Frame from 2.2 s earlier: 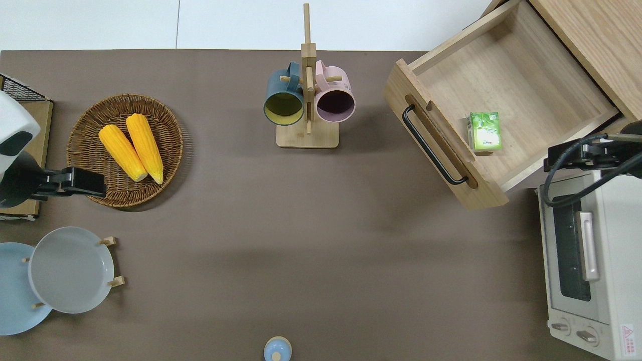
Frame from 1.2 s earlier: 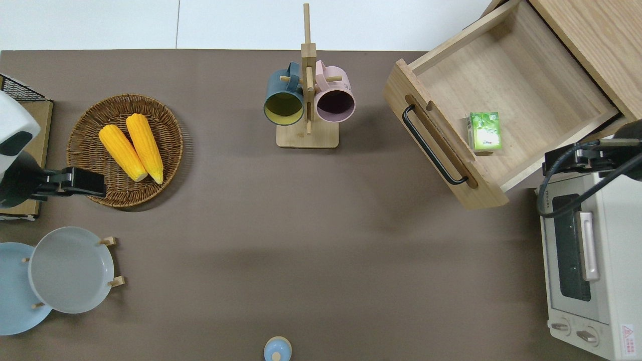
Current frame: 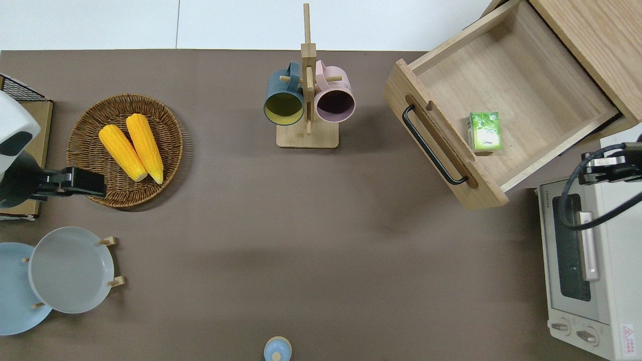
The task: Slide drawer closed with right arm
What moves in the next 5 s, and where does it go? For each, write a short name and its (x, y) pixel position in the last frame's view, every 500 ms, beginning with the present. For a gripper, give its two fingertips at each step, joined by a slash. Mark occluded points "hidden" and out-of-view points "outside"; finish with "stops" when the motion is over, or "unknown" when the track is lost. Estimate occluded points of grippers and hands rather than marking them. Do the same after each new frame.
robot's right gripper: (581, 178)/(580, 178) (545, 182)/(545, 182) (466, 186)/(465, 185) (384, 185)/(384, 185) (360, 187)/(360, 187) (357, 188)/(357, 188) (360, 186)/(360, 186) (359, 180)/(359, 179) (375, 169)/(375, 169) (389, 165)/(389, 164) (392, 164)/(391, 164)

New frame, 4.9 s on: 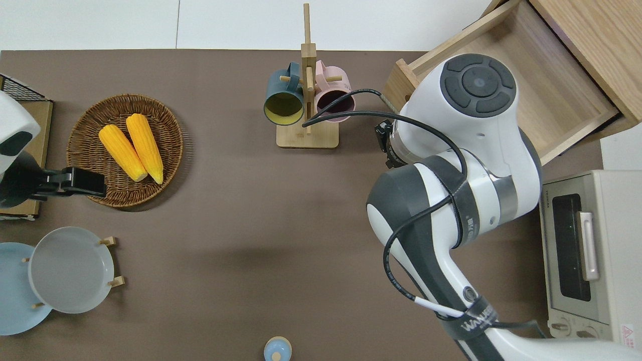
wooden drawer with black handle: (499, 104) (499, 104) (506, 99) (527, 86) (540, 77) (553, 69) (564, 62) (571, 57) (575, 54) stops
robot's right gripper: (392, 164)/(392, 164) (399, 160)/(399, 160) (410, 147)/(410, 147) (432, 135)/(432, 134) (453, 128)/(453, 128) (473, 125)/(472, 125) (490, 119)/(490, 119) (501, 114)/(501, 114) (515, 112)/(515, 111) stops

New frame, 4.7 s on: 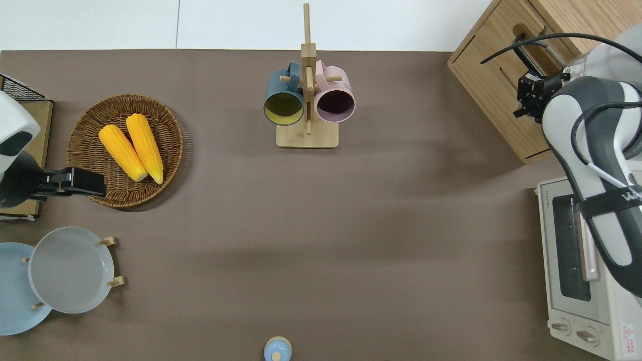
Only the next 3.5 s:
robot's right gripper: (515, 112)/(515, 112) (515, 110)/(514, 110) (481, 114)/(481, 114) (494, 147)/(493, 147) (532, 171)/(531, 171) (571, 174)/(570, 174) (579, 173)/(562, 175) (604, 165)/(553, 167)

